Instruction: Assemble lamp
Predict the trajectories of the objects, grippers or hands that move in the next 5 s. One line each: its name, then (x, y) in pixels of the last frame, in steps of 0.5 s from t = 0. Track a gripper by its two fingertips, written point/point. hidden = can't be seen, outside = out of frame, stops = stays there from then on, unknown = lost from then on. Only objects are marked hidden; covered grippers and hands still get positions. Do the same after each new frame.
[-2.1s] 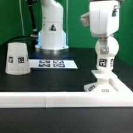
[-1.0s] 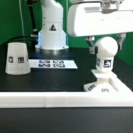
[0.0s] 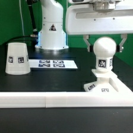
white lamp bulb: (105, 54) (106, 54) (106, 54) (106, 55) (107, 55) (107, 55) (107, 55) (107, 56) (106, 56) (105, 56) (105, 57)
gripper: (94, 51)/(116, 52) (98, 51)/(117, 52) (101, 51)/(116, 53) (97, 52)/(120, 53) (95, 53)/(122, 52) (95, 54)/(120, 51) (98, 57)/(116, 52) (103, 60)/(110, 53) (108, 60)/(107, 54) (107, 60)/(105, 54) (101, 60)/(108, 55)

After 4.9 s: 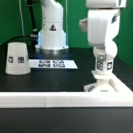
white lamp bulb: (105, 57) (105, 57) (106, 57) (105, 57) (106, 57) (107, 57) (107, 57) (107, 57) (106, 57) (104, 57) (101, 57)
white lamp base: (102, 85) (103, 85) (103, 85) (103, 85) (103, 85) (103, 85) (103, 85) (103, 85) (103, 85) (102, 85) (98, 85)
gripper: (102, 60)/(107, 55) (98, 60)/(111, 56) (96, 58)/(115, 57) (94, 57)/(117, 58) (98, 55)/(117, 59) (98, 56)/(118, 60) (98, 49)/(124, 49) (96, 51)/(123, 49) (98, 54)/(118, 50) (100, 55)/(111, 50) (104, 57)/(105, 51)

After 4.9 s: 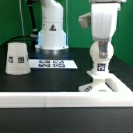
white lamp bulb: (101, 57) (102, 57) (102, 57) (102, 57) (102, 57) (102, 57) (103, 57) (103, 57) (104, 56) (104, 56) (103, 56)
white lamp base: (98, 85) (98, 85) (98, 85) (99, 85) (99, 85) (99, 85) (101, 85) (102, 85) (103, 85) (103, 84) (101, 84)
gripper: (104, 57)/(106, 51) (104, 59)/(99, 53) (103, 59)/(98, 54) (100, 59)/(97, 54) (95, 58)/(103, 54) (93, 57)/(108, 55) (90, 56)/(111, 55) (93, 55)/(116, 56) (95, 54)/(116, 56) (101, 53)/(115, 57) (109, 52)/(116, 57)

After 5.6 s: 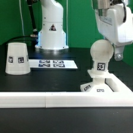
gripper: (111, 52)/(118, 58) (108, 48)/(124, 53) (103, 46)/(122, 50) (93, 46)/(116, 49) (86, 47)/(109, 50) (66, 47)/(89, 49) (47, 46)/(70, 48) (31, 45)/(54, 45) (20, 42)/(42, 42) (21, 41)/(42, 41) (19, 41)/(39, 41)

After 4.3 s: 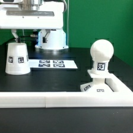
white lamp shade: (18, 59) (18, 59) (18, 59) (18, 59) (19, 58) (27, 55) (35, 51) (46, 43) (50, 39) (61, 29) (78, 16)
gripper: (21, 43)/(42, 42) (19, 40)/(39, 40) (18, 44)/(38, 43) (18, 49)/(38, 48) (25, 49)/(31, 49) (27, 49)/(28, 49) (41, 44)/(42, 44) (59, 32)/(61, 32) (61, 28)/(62, 28) (69, 22)/(70, 22) (91, 2)/(93, 2)

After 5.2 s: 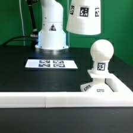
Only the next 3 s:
white lamp shade: (85, 12) (98, 24) (102, 37) (101, 49) (100, 55) (100, 58) (100, 60)
gripper: outside (116, 11)/(118, 11) (117, 24)/(119, 24) (114, 40)/(116, 40) (110, 39)/(112, 39) (89, 33)/(115, 35) (90, 36)/(117, 39)

